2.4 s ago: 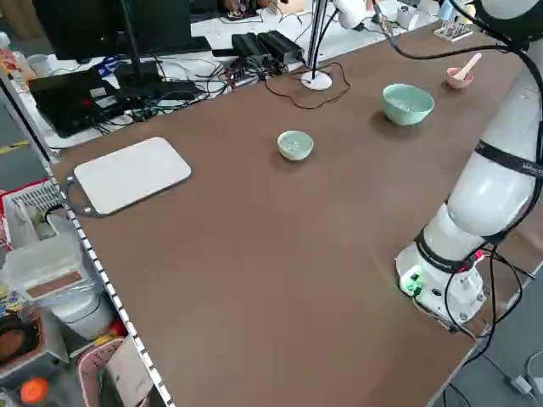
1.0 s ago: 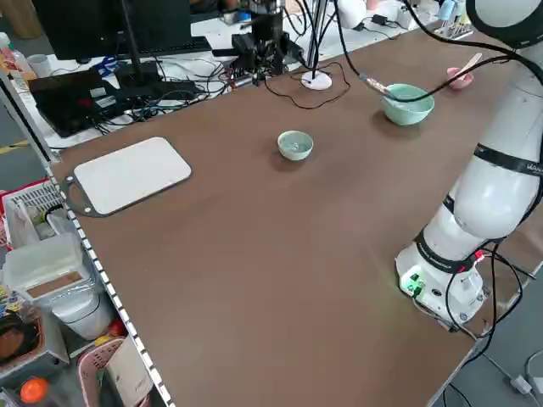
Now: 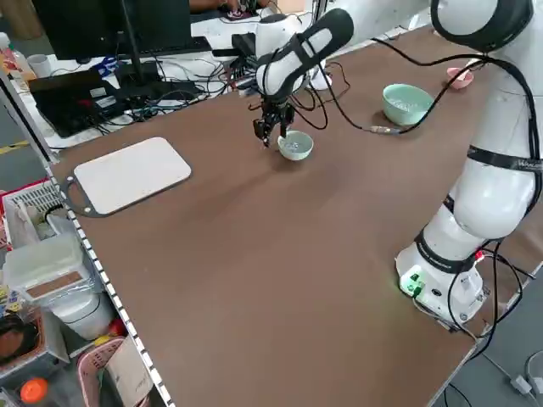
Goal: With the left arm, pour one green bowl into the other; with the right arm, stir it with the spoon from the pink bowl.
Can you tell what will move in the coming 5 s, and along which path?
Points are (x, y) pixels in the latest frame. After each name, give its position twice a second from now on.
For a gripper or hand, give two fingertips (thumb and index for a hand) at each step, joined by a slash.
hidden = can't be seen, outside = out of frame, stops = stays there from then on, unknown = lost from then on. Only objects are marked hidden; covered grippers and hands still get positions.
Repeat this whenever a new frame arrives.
small green bowl: (295, 145) (295, 145) (295, 145) (295, 144) (305, 123) (314, 102) (327, 82) (349, 69) (361, 69) (372, 69) (382, 68)
left gripper: (266, 146)/(284, 137) (270, 151)/(286, 142) (274, 153)/(286, 146) (279, 153)/(283, 149) (290, 130)/(294, 127) (300, 107)/(304, 104) (315, 85)/(318, 82) (342, 70)/(345, 68) (358, 71)/(360, 68) (373, 71)/(376, 68) (387, 71)/(389, 68)

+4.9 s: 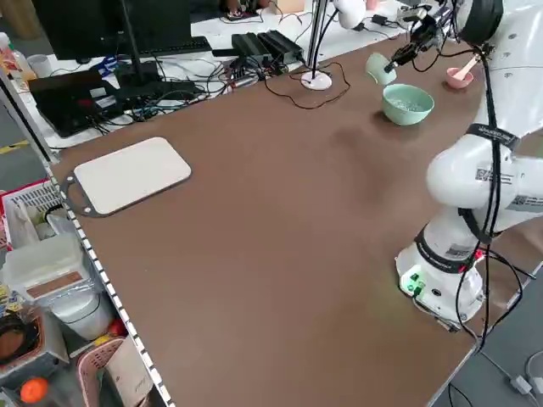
small green bowl: (381, 69) (386, 67) (391, 65) (396, 64) (399, 65) (403, 66) (404, 62) (401, 59) (393, 57) (384, 54) (374, 53)
wooden spoon: (467, 68) (467, 67) (467, 67) (468, 61) (473, 49) (478, 37) (478, 37) (478, 37) hidden hidden hidden
left gripper: (386, 71)/(388, 68) (391, 72)/(393, 68) (396, 72)/(398, 69) (401, 73)/(402, 70) (404, 75)/(405, 72) (407, 76)/(408, 74) (408, 72)/(409, 70) (405, 68)/(407, 66) (398, 65)/(399, 63) (391, 62)/(392, 60) (381, 61)/(383, 58)
right gripper: (475, 56)/(478, 60) (475, 56)/(478, 60) (475, 55)/(478, 59) (477, 49)/(481, 52) (483, 32)/(486, 35) (488, 16)/(492, 19) (488, 16)/(492, 19) (487, 15)/(492, 18) (486, 14)/(490, 16) (485, 12)/(489, 15) (479, 8)/(483, 11)

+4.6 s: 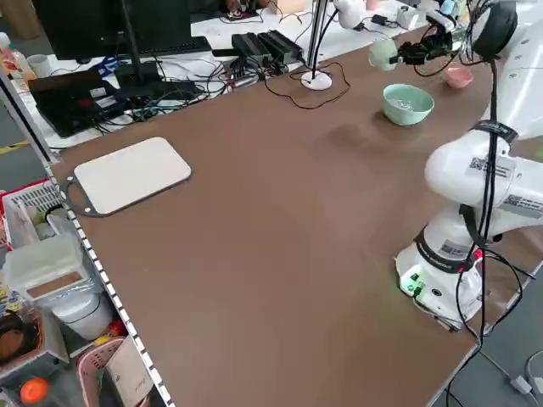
small green bowl: (383, 53) (372, 53) (353, 60) (327, 64) (303, 64) (286, 70) (290, 100) (295, 127) (302, 142) (303, 147) (303, 149)
wooden spoon: hidden (468, 24) (462, 28) (453, 39) (441, 55) (429, 70) (423, 79) (418, 86) (417, 88) (408, 89) (407, 88)
left gripper: (389, 62)/(390, 59) (379, 61)/(381, 58) (358, 65)/(360, 62) (329, 66)/(331, 64) (300, 67)/(303, 65) (279, 75)/(282, 72) (284, 107)/(286, 104) (289, 137)/(291, 132) (296, 154)/(298, 149) (296, 159)/(298, 154) (291, 141)/(295, 135)
right gripper: (484, 12)/(489, 14) (478, 8)/(482, 10) (469, 8)/(473, 10) (460, 17)/(465, 19) (451, 32)/(456, 34) (442, 46)/(446, 49) (434, 56)/(438, 58) (427, 65)/(431, 67) (425, 68)/(429, 70) (417, 70)/(421, 71) (415, 70)/(419, 72)

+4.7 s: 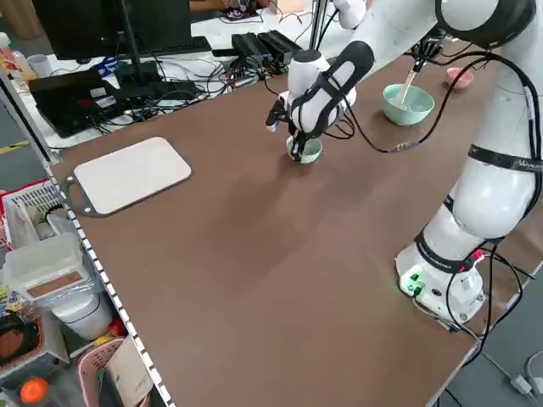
wooden spoon: (405, 89) (409, 88) (413, 87) (409, 85) (402, 83) (409, 79) (428, 57) (445, 36) (455, 32) (465, 35) (473, 39)
left gripper: (296, 161)/(299, 156) (287, 128)/(292, 120) (278, 96)/(286, 84) (282, 61)/(294, 49) (288, 25)/(305, 13) outside outside outside outside outside outside
right gripper: (413, 70)/(417, 72) (415, 70)/(420, 72) (418, 70)/(422, 72) (415, 67)/(419, 68) (410, 62)/(415, 64) (417, 55)/(422, 56) (435, 32)/(440, 34) (451, 11)/(456, 12) (461, 7)/(466, 9) (471, 11)/(476, 13) (481, 15)/(485, 18)

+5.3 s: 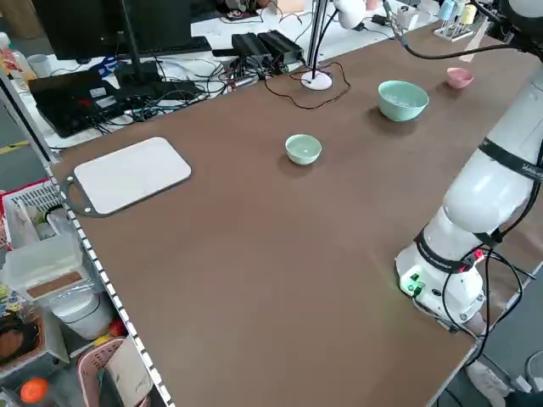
wooden spoon: (475, 42) (478, 46) (477, 51) (474, 56) (472, 60) (472, 63) (471, 65) stops
right gripper: (485, 19)/(490, 22) (491, 26)/(494, 29) (491, 32)/(495, 36) (489, 38)/(492, 41) (487, 42)/(491, 45) (486, 46)/(490, 49) (485, 49)/(489, 53) (483, 51)/(486, 55) stops
human hand: outside (203, 9)/(199, 14) (208, 15)/(205, 21) (216, 26)/(214, 31) (220, 30)/(218, 35) stops

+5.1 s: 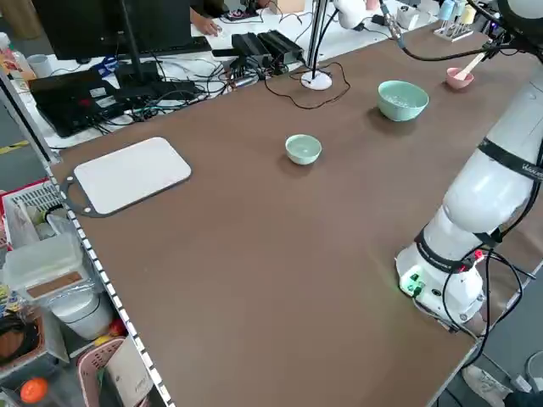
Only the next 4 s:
right gripper: (480, 53)/(484, 58) (481, 46)/(486, 55) (481, 42)/(488, 53) outside outside outside outside outside outside
human hand: (220, 28)/(217, 35) (220, 27)/(217, 34) (220, 24)/(216, 31) (217, 16)/(212, 24) (214, 8)/(208, 17) outside outside outside outside

